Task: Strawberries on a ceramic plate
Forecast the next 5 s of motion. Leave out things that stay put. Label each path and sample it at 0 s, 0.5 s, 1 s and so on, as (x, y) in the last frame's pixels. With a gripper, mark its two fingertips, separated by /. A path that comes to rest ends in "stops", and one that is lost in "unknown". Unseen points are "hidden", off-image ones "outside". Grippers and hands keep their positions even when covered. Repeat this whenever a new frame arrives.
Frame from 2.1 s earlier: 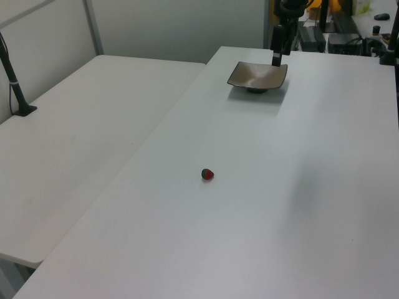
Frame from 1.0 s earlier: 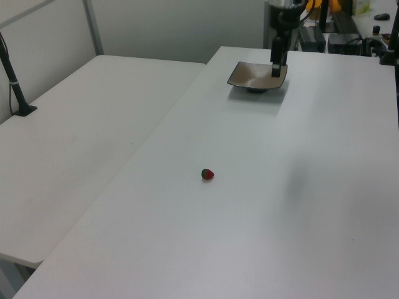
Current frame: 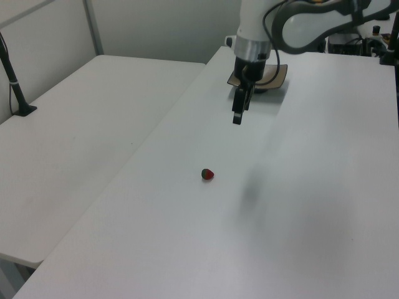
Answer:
small red strawberry: (208, 174) (208, 174) (208, 174) (208, 174) (208, 174) (207, 174) (205, 170) (204, 156) (225, 101) (260, 69) (285, 48)
gripper: (245, 110)/(238, 123) (230, 132)/(223, 147) (220, 145)/(213, 161) (211, 156)/(205, 172) (210, 161)/(204, 178) (208, 170)/(204, 180) (204, 170)/(202, 176) (199, 157)/(197, 163) (223, 100)/(220, 105) (257, 70)/(256, 75) (281, 49)/(282, 53)

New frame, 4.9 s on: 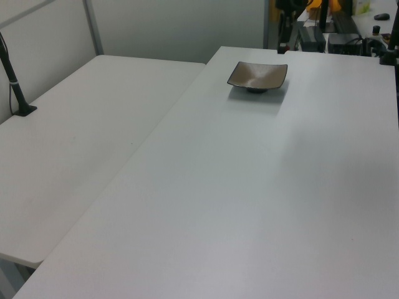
small red strawberry: (284, 49) (292, 41) (279, 40) (265, 47) (258, 64) (259, 73) (261, 83) stops
gripper: (280, 50)/(280, 54) (288, 42)/(289, 46) (276, 40)/(276, 44) (263, 45)/(261, 50) (255, 62)/(254, 67) (257, 71)/(255, 76) (260, 69)/(257, 82) (267, 46)/(263, 60) (295, 28)/(295, 38) (310, 20)/(309, 28) (306, 30)/(297, 36)

